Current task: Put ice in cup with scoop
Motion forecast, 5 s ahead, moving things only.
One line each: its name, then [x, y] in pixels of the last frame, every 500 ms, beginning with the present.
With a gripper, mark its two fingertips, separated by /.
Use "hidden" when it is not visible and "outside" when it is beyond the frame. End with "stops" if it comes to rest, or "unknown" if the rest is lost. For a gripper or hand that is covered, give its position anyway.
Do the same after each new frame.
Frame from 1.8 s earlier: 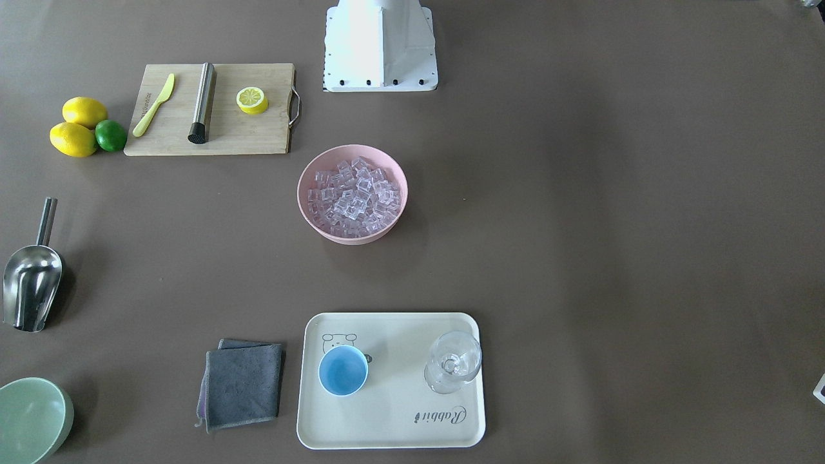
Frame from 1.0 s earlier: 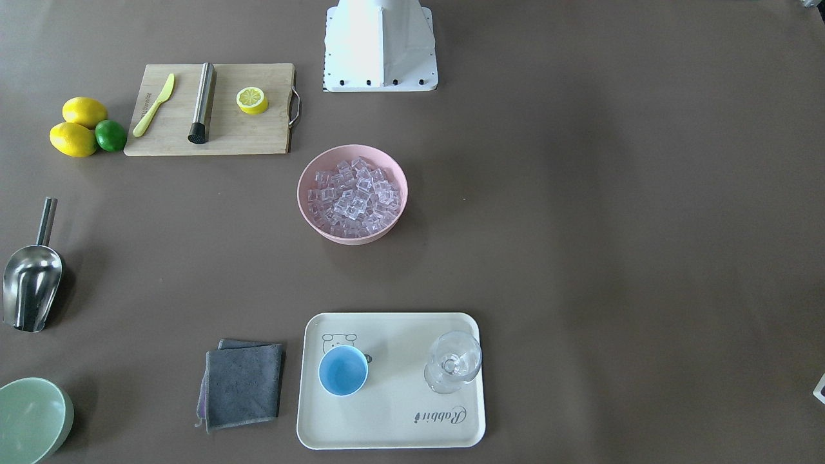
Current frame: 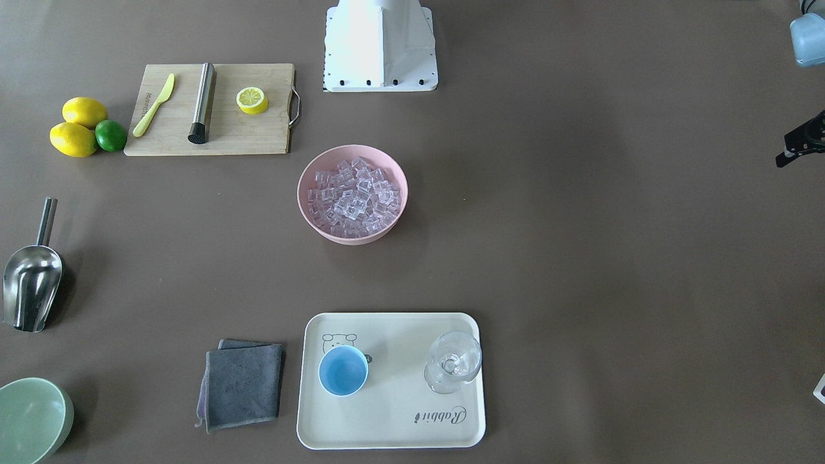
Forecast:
metal ice scoop: [33, 273] [33, 273] [33, 273] [33, 273] [33, 273] [33, 273] [33, 273] [35, 273] [37, 273] [39, 270] [44, 246]
robot's left gripper: outside/[780, 164] [744, 187]/[699, 162] [596, 188]/[565, 149] [514, 191]/[500, 147] [491, 212]/[480, 169] [441, 201]/[431, 163] [423, 217]/[410, 179] [414, 225]/[401, 186] [404, 218]/[392, 180] stops
robot's right gripper: outside outside outside [11, 188]/outside [36, 200]/outside [51, 205]/outside [62, 215]/[11, 219] [71, 226]/[21, 230] [70, 229]/[27, 233] [60, 232]/[48, 234] [50, 216]/[38, 217]

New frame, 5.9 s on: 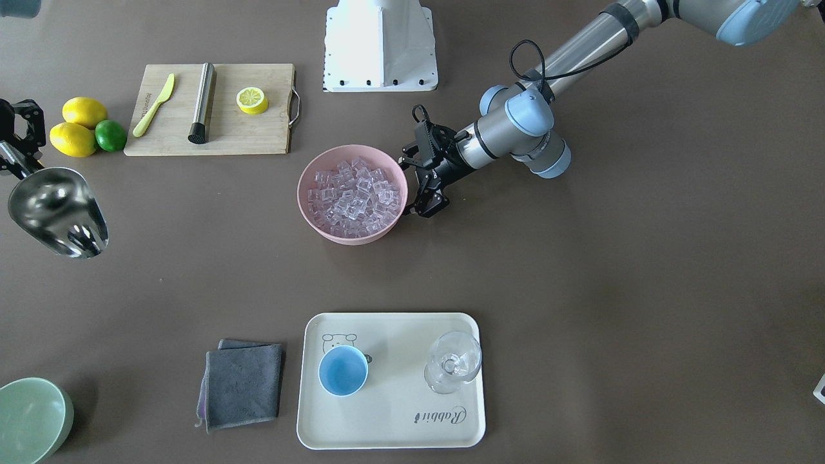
metal ice scoop: [53, 204] [108, 184] [162, 164] [208, 158] [239, 173] [270, 189] [289, 192] [305, 192] [321, 192] [315, 195] [308, 197]
robot's right gripper: [45, 173]/[31, 181] [95, 150]/[86, 160] [108, 135]/[104, 146] [162, 161]/[161, 172] [210, 178]/[211, 190] [225, 183]/[227, 194] [234, 182]/[235, 193] [252, 183]/[253, 195] [270, 180]/[271, 191] [267, 184]/[267, 195] [265, 195]/[264, 205]

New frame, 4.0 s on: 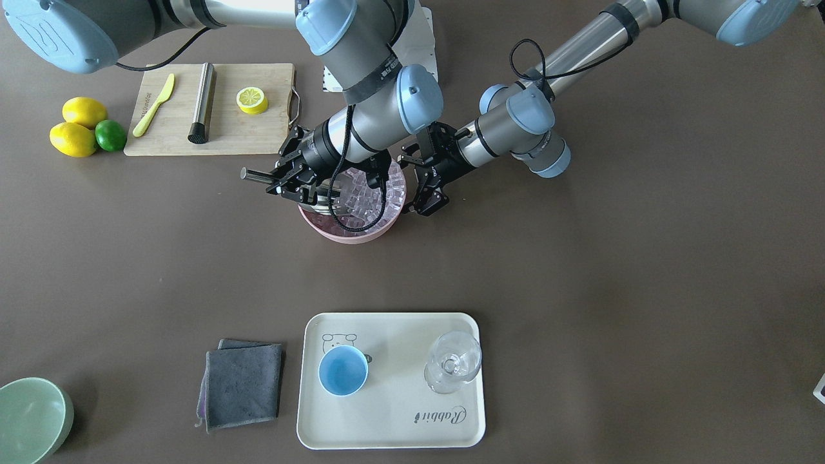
metal ice scoop: [322, 192] [314, 195] [308, 197] [311, 197] [309, 192] [302, 177] [294, 161] [294, 164] [294, 167] [290, 174] [260, 203]
portion of clear ice cubes: [362, 200] [362, 201] [362, 202] [359, 202] [351, 197] [335, 180] [318, 164] [317, 167] [317, 171] [312, 178] [280, 211]
robot's left gripper: [396, 215]/[388, 177] [397, 215]/[388, 177] [397, 216]/[388, 178] [397, 216]/[389, 178] [397, 215]/[389, 178] [398, 215]/[389, 178] [398, 215]/[389, 178] [399, 216]/[390, 179] [410, 216]/[399, 178] [456, 206]/[437, 169] [517, 210]/[488, 179]
robot's right gripper: [271, 180]/[272, 191] [266, 185]/[266, 195] [267, 197]/[266, 206] [271, 198]/[270, 207] [271, 195]/[269, 203] [263, 179]/[260, 188] [246, 163]/[243, 171] [249, 168]/[244, 176] [260, 172]/[254, 180] [257, 176]/[251, 185] [235, 188]/[227, 198]

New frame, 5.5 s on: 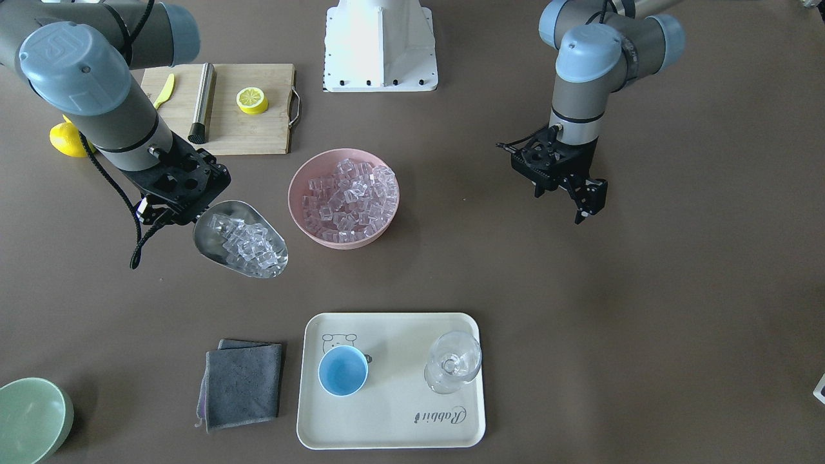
metal ice scoop: [231, 232] [251, 267] [267, 301] [277, 331] [286, 346] [290, 347] [285, 335] [281, 329] [277, 323] [273, 317] [273, 316]
portion of clear ice cubes: [249, 244] [269, 283] [285, 319] [298, 349] [310, 366] [320, 371] [324, 366] [332, 369] [341, 371] [348, 374] [348, 374]
robot's left gripper: [581, 224]/[543, 200] [703, 224]/[650, 206] [810, 182]/[754, 177] outside/[824, 156] outside outside outside stops
robot's right gripper: [206, 209]/[197, 218] [218, 225]/[207, 234] [229, 256]/[219, 265] [230, 281]/[220, 290] [242, 297]/[232, 307] [246, 294]/[236, 304] [244, 281]/[233, 291] [241, 273]/[231, 284] [238, 264]/[228, 274] stops

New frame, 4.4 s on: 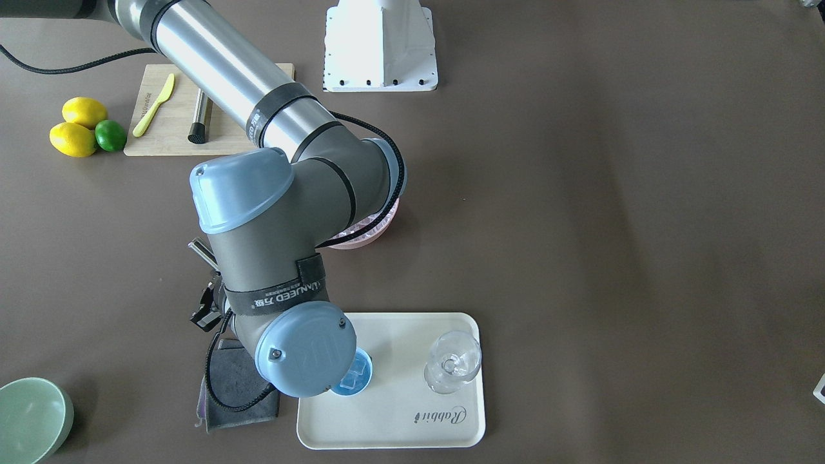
metal ice scoop: [273, 317] [273, 316] [257, 310] [164, 280] [71, 249] [4, 223] [2, 212] [0, 210] [0, 218] [8, 226] [18, 233]
robot's right gripper: [231, 263]/[220, 273] [232, 263]/[221, 273] [216, 252]/[204, 264] [129, 215]/[115, 225] [39, 174]/[22, 179] outside outside [3, 176]/outside [17, 187]/[5, 188] [38, 187]/[27, 188] [42, 191]/[32, 192]

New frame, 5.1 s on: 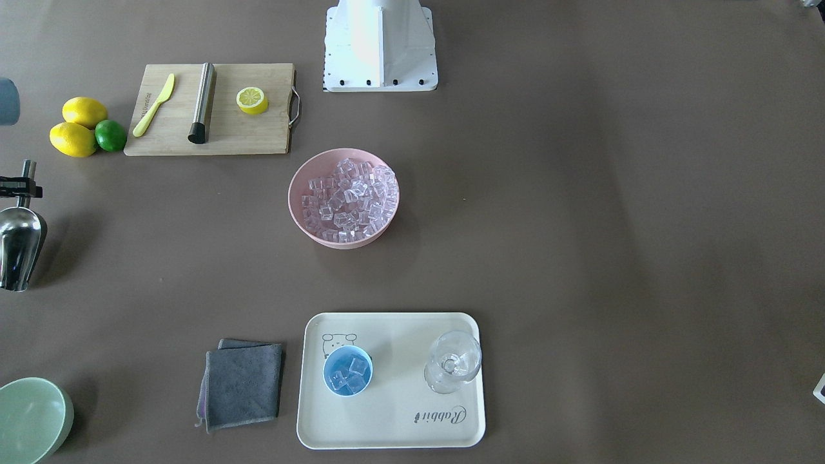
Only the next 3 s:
robot's right gripper: [42, 193]/[32, 193] [46, 195]/[29, 196] [39, 195]/outside outside outside outside outside

